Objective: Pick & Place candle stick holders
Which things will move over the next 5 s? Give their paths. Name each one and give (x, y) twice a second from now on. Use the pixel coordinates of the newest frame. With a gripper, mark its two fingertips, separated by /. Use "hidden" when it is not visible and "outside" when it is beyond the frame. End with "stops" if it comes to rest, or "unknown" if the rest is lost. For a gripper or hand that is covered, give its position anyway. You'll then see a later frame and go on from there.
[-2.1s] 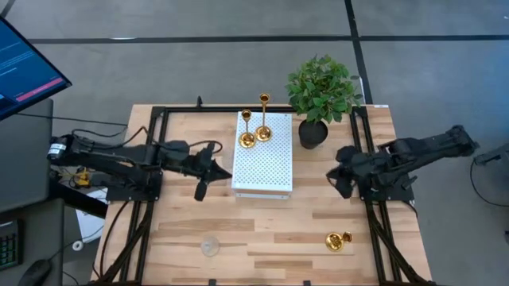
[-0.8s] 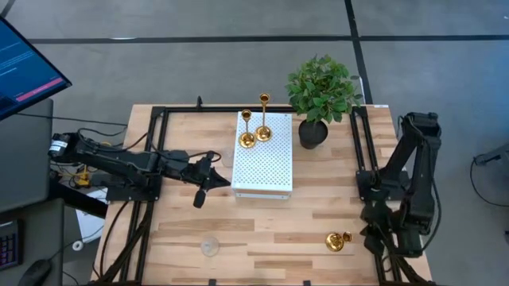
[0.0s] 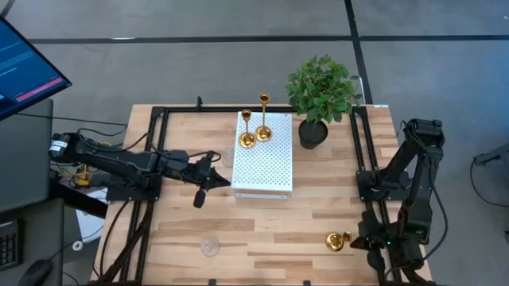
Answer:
short gold candlestick holder: (338, 241) (338, 241) (336, 238) (334, 237) (330, 236) (320, 228) (299, 191) (286, 161) (278, 140) stops
robot's right gripper: (351, 246)/(351, 246) (349, 244)/(349, 239) (339, 240)/(340, 230) (335, 240)/(336, 231) (333, 234)/(333, 231) (323, 227)/(323, 227) (300, 193)/(300, 193) (283, 148)/(283, 148) (278, 133)/(278, 133) stops

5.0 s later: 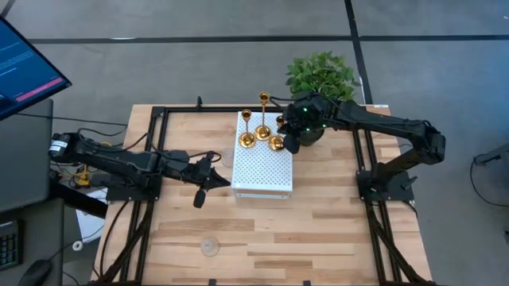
robot's left gripper: (230, 184)/(230, 184) (230, 184)/(230, 185) (230, 184)/(230, 185) (229, 184)/(229, 185) (223, 174)/(223, 175) (216, 165)/(216, 165) (216, 151)/(216, 151) (222, 149)/(222, 149) (222, 147)/(223, 148) (220, 147)/(225, 150) (224, 149)/(228, 153)
robot's right gripper: (278, 131)/(278, 131) (277, 135)/(279, 129) (288, 149)/(288, 141) (302, 166)/(301, 162) (301, 182)/(301, 182) (304, 170)/(304, 170) (306, 165)/(306, 165) stops

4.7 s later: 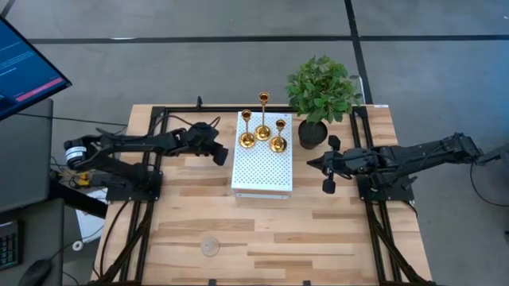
clear glass candle holder: hidden hidden (218, 162) (212, 159) (201, 153) (224, 153) (242, 164) (247, 170) stops
robot's left gripper: (222, 146)/(227, 150) (224, 150)/(228, 153) (222, 155)/(223, 156) (209, 153)/(209, 153) (199, 147)/(199, 147) (217, 144)/(217, 145) (244, 161)/(244, 162) (245, 163)/(246, 163) (245, 163)/(246, 164) (245, 153)/(247, 156) (242, 155)/(243, 158)

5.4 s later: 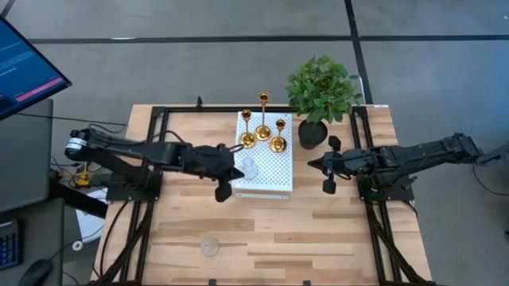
clear glass candle holder: (210, 246) (210, 246) (210, 246) (210, 246) (210, 246) (210, 246) (210, 246) (222, 235) (229, 227) (231, 224) (232, 224)
robot's left gripper: (242, 175)/(242, 175) (245, 176)/(245, 177) (249, 171)/(249, 171) (253, 169)/(253, 169) (232, 191)/(232, 191) (206, 218)/(205, 218) (198, 249)/(198, 249) (213, 248)/(213, 248) (230, 234)/(230, 234) (225, 240)/(225, 240) (220, 227)/(220, 227)
robot's right gripper: (308, 163)/(308, 163) (307, 163)/(307, 163) (307, 163)/(307, 163) (307, 163)/(307, 163) (307, 163)/(307, 163) (306, 163)/(306, 163) (301, 171)/(301, 171) (298, 173)/(298, 173) stops

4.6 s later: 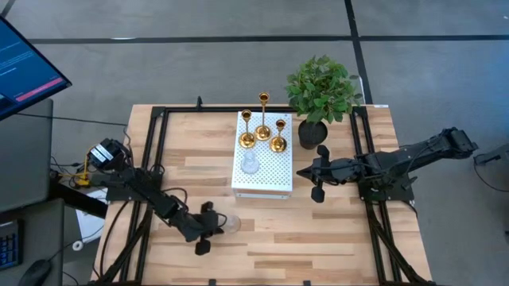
clear glass candle holder: (231, 224) (232, 223) (239, 226) (242, 232) (248, 235) (256, 235) (264, 235) (271, 234) (277, 232) stops
robot's left gripper: (223, 235)/(223, 235) (221, 224)/(221, 225) (236, 220)/(236, 220) (230, 235)/(230, 235) (232, 240)/(232, 240) (239, 238)/(239, 238) (255, 236)/(255, 236) (270, 234)/(270, 234) (256, 232)/(256, 232) (226, 210)/(226, 210) (217, 197)/(217, 197)
robot's right gripper: (297, 173)/(297, 173) (296, 173)/(296, 173) (296, 173)/(296, 173) (296, 173)/(296, 173) (296, 173)/(296, 173) (296, 173)/(296, 173) (296, 173)/(296, 173) (296, 173)/(296, 173) (296, 173)/(296, 173) (296, 175)/(296, 175) (292, 199)/(292, 199)

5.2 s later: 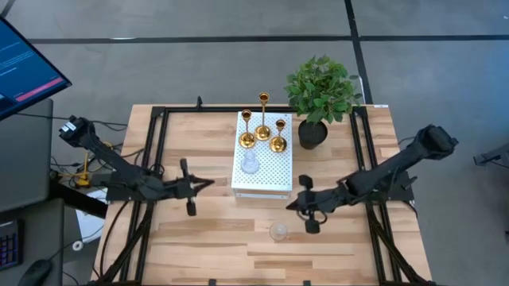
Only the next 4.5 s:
robot's right gripper: (287, 208)/(287, 208) (283, 220)/(283, 220) (284, 238)/(282, 229) (284, 232)/(282, 225) (285, 225)/(285, 224) (290, 221)/(290, 221) (289, 221)/(289, 221) (287, 220)/(287, 220) (286, 226)/(286, 226) (287, 229)/(286, 225)

